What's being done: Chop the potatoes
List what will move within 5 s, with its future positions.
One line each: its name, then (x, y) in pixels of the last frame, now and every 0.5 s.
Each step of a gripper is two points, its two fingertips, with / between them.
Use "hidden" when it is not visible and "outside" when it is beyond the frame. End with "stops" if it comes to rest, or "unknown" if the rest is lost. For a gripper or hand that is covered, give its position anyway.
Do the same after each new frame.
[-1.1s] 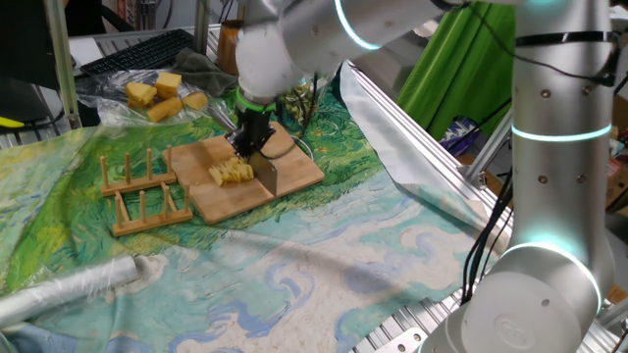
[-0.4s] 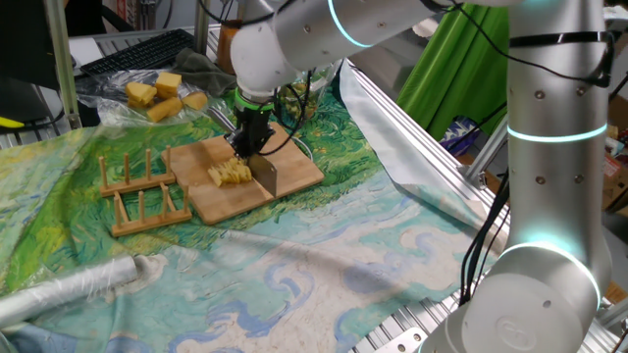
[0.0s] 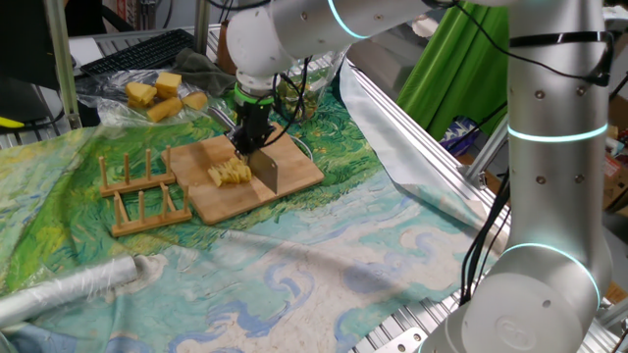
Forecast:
steel cleaver: (252, 155) (252, 150) (249, 142) (228, 137) (206, 145) (181, 155) (173, 160) (174, 172) (172, 175) (171, 178) (170, 181)
gripper: (246, 162)/(246, 161) (249, 156)/(250, 156) (245, 149)/(246, 148) (222, 143)/(223, 143) (199, 149)/(200, 149) (177, 157)/(178, 157) (166, 165)/(167, 164) (168, 174)/(169, 174) (162, 184)/(162, 184) stops

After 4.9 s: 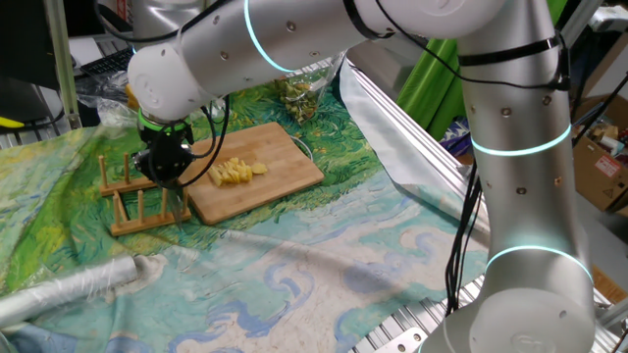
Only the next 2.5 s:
gripper: (165, 187)/(165, 187) (162, 185)/(170, 184) (163, 176)/(181, 172) (182, 164)/(201, 161) (210, 156)/(220, 154) (235, 157)/(235, 156)

